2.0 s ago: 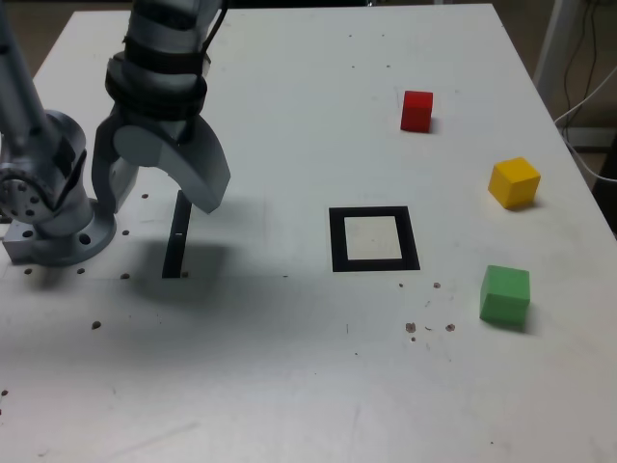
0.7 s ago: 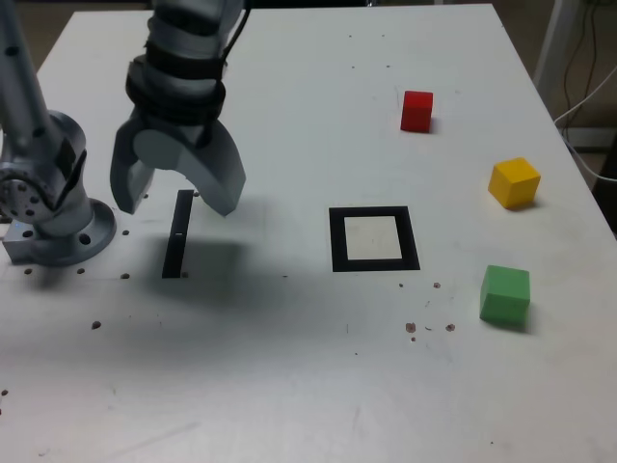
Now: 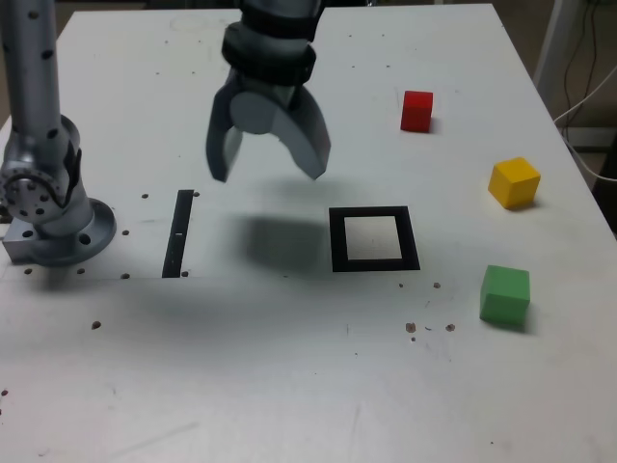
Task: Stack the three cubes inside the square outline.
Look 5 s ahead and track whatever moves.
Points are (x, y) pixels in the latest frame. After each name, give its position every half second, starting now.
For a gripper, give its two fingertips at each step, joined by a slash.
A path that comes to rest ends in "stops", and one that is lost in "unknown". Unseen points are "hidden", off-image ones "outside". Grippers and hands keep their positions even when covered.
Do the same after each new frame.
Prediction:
red cube: (416, 111) (416, 111) (416, 111) (416, 111) (416, 111) (416, 111) (415, 111) (403, 110) (391, 113) (365, 131) (361, 171)
gripper: (309, 202)/(226, 173) (350, 168)/(273, 143) (404, 139)/(330, 118) (436, 127)/(368, 106) (449, 121)/(385, 103) (442, 130)/(389, 115) (415, 122)/(394, 116) (411, 122)/(393, 116) (402, 120)/(383, 114) (371, 144)/(348, 137) (361, 185)/(337, 180)

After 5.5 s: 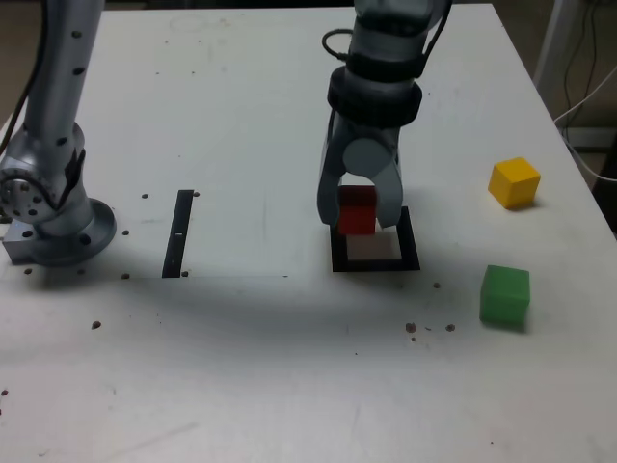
red cube: (357, 210) (364, 219) stops
gripper: (366, 221)/(342, 217) (375, 234)/(350, 229) (422, 238)/(342, 222) (401, 198)/(321, 187) (432, 171)/(354, 156) (500, 164)/(419, 150) (539, 172)/(457, 168) (554, 185)/(477, 186) (544, 204)/(490, 207) (515, 201)/(493, 203) (515, 201)/(493, 202)

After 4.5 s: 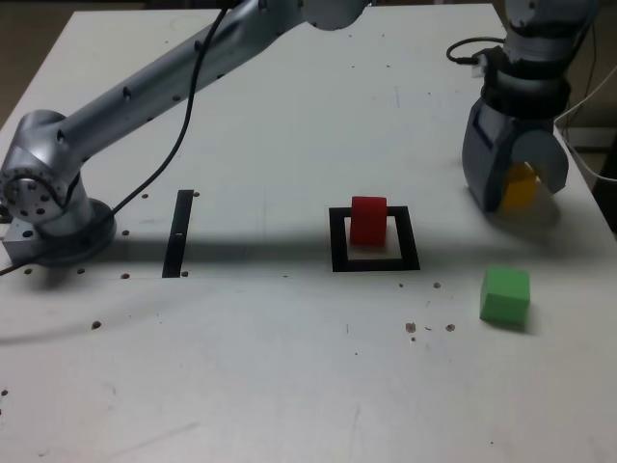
yellow cube: (512, 184) (506, 181) (471, 176) (426, 171) (380, 165) (369, 173) (369, 184) (369, 193) (370, 195) stops
gripper: (515, 201)/(493, 203) (515, 201)/(493, 203) (484, 180)/(461, 179) (414, 163)/(388, 160) (381, 180)/(354, 175) (382, 204)/(356, 199) (381, 215)/(355, 210) (432, 224)/(346, 205) (431, 200)/(344, 185) (462, 166)/(367, 152) (528, 222)/(422, 199)

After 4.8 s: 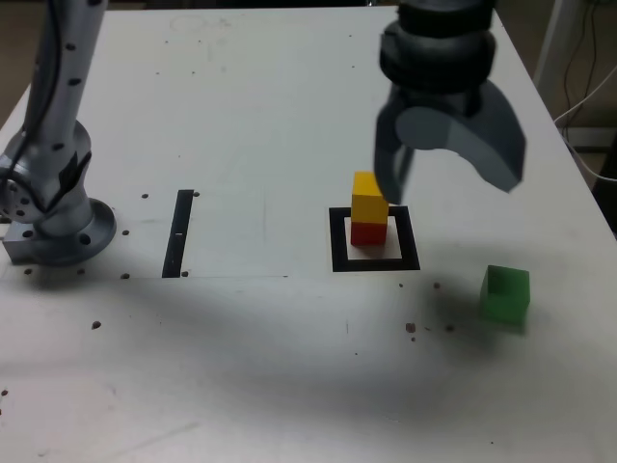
green cube: (505, 294) (505, 294) (505, 294) (505, 294) (494, 292) (483, 289) (459, 250) (413, 185) (358, 144) (367, 160) (371, 168)
gripper: (505, 206)/(402, 185) (545, 265)/(441, 236) (559, 308)/(462, 278) (546, 330)/(473, 307) (497, 309)/(469, 301) (495, 309)/(467, 300) (480, 274)/(452, 265) (424, 187)/(394, 181) (372, 160)/(344, 155) (383, 175)/(356, 171) (443, 188)/(351, 172)

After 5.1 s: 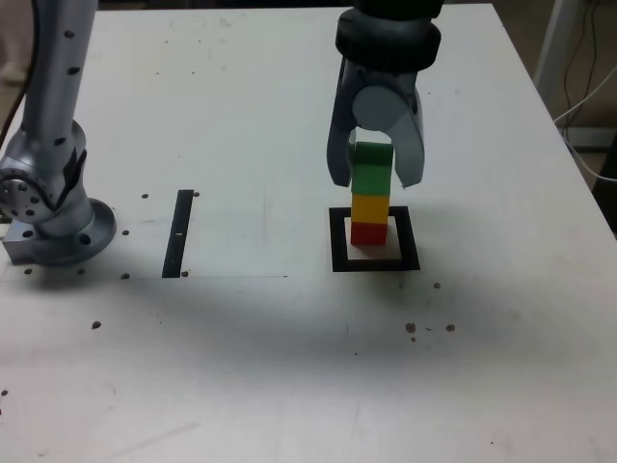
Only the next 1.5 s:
gripper: (441, 189)/(349, 173) (428, 161)/(334, 148) (336, 142)/(243, 130) (257, 194)/(170, 181)

